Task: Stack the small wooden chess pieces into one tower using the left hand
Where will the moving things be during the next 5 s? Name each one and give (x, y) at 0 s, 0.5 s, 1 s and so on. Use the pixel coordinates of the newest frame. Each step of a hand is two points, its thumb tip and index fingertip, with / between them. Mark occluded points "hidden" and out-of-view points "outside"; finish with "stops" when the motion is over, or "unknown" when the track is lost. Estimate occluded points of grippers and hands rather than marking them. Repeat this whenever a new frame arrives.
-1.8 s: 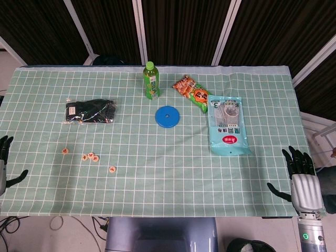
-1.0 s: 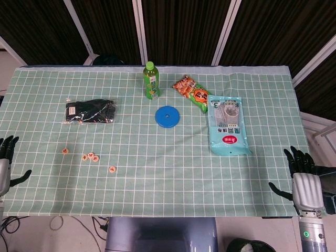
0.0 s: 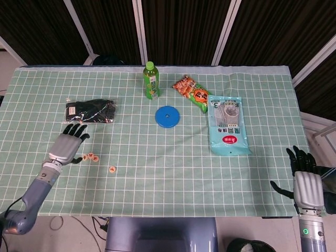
round wooden chess piece: (96, 158) (96, 158) (96, 158) (96, 158) (96, 158) (96, 159) hidden (108, 161) hidden hidden hidden
left robot hand: (82, 159)/(89, 137) (93, 163)/(100, 146) (95, 163)/(100, 149) (96, 163)/(99, 153) (96, 163)/(99, 154) (96, 163)/(100, 155) (102, 164)/(106, 156) (112, 168)/(117, 160) (114, 172)/(119, 164) (112, 172)/(116, 164) (112, 172)/(116, 164)
right robot hand: (271, 181)/(287, 149) (273, 181)/(290, 148) (273, 180)/(291, 148) (274, 180)/(291, 148) (274, 180)/(292, 148) (274, 180)/(293, 148) (276, 179)/(295, 147) stops

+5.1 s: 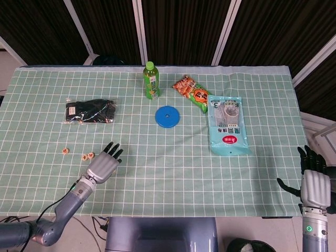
left robot hand: (112, 172)/(117, 164) (112, 172)/(118, 165) (111, 172)/(118, 163) (104, 163)/(113, 148) (88, 157)/(94, 139) (89, 160)/(94, 146) (91, 160)/(95, 150) (91, 160)/(95, 152) (90, 159)/(94, 152) (90, 159)/(93, 152) (95, 158)/(98, 151)

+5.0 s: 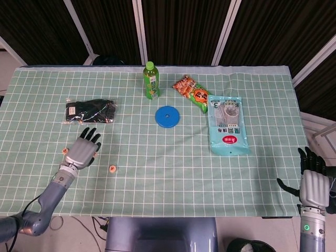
round wooden chess piece: (94, 155) (103, 161) (108, 164) (111, 166) stops
left robot hand: (94, 158)/(97, 151) (102, 165)/(106, 157) (106, 168)/(111, 160) (109, 170)/(114, 163) (110, 171)/(116, 163) (111, 171)/(116, 164) (111, 172)/(117, 163) (110, 171)/(117, 160) (96, 163)/(103, 151) (84, 160)/(90, 149) (83, 161)/(87, 152)

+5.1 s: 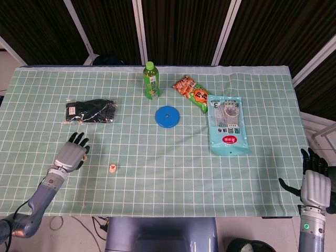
left robot hand: (83, 161)/(87, 153) (84, 161)/(87, 154) (84, 162)/(88, 155) (85, 162)/(88, 155) (91, 160)/(95, 153) (109, 164)/(113, 157) (111, 170)/(117, 163) stops

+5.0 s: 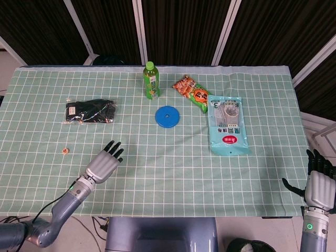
round wooden chess piece: (66, 151) (66, 151) hidden (66, 151) (66, 151) (66, 151) (66, 151) (65, 152) (67, 150) (81, 148) (100, 156)
left robot hand: (111, 171)/(119, 163) (103, 165)/(111, 155) (79, 156)/(85, 144) (63, 155)/(68, 143) (65, 155)/(68, 143) (65, 155)/(68, 145) (65, 155)/(67, 148) (65, 155)/(67, 149) (67, 154)/(69, 147) (81, 152)/(83, 144) (98, 160)/(102, 152)

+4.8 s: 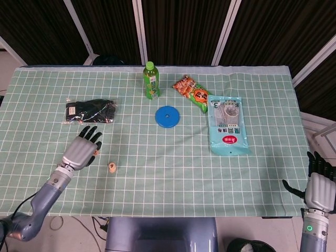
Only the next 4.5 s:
round wooden chess piece: (96, 152) (106, 161) (109, 163) (111, 164) stops
left robot hand: (94, 156)/(98, 149) (104, 165)/(109, 157) (107, 167)/(112, 159) (108, 168)/(114, 160) (109, 169)/(114, 161) (109, 169)/(115, 161) (110, 169)/(116, 160) (110, 169)/(117, 160) (107, 166)/(117, 153) (80, 158)/(85, 131)

